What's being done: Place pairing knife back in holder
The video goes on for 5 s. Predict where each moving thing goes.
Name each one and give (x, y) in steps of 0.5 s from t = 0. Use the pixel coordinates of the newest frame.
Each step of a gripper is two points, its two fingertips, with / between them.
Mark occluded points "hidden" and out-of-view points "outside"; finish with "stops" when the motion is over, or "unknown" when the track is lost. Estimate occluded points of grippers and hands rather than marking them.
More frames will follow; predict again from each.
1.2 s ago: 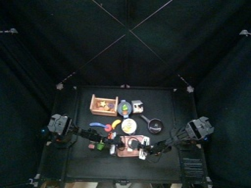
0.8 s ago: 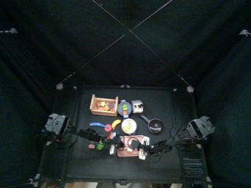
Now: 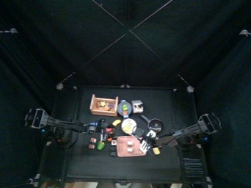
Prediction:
robot's left gripper: (118, 127)/(117, 136) (110, 121)/(110, 129) (106, 121)/(106, 129) stops
robot's right gripper: (140, 143)/(142, 140) (142, 135)/(144, 134) (145, 120)/(148, 119) (146, 115)/(149, 114) stops

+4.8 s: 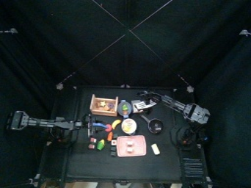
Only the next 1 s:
robot's right gripper: (145, 115)/(148, 114) (143, 113)/(146, 112) (140, 112)/(147, 110)

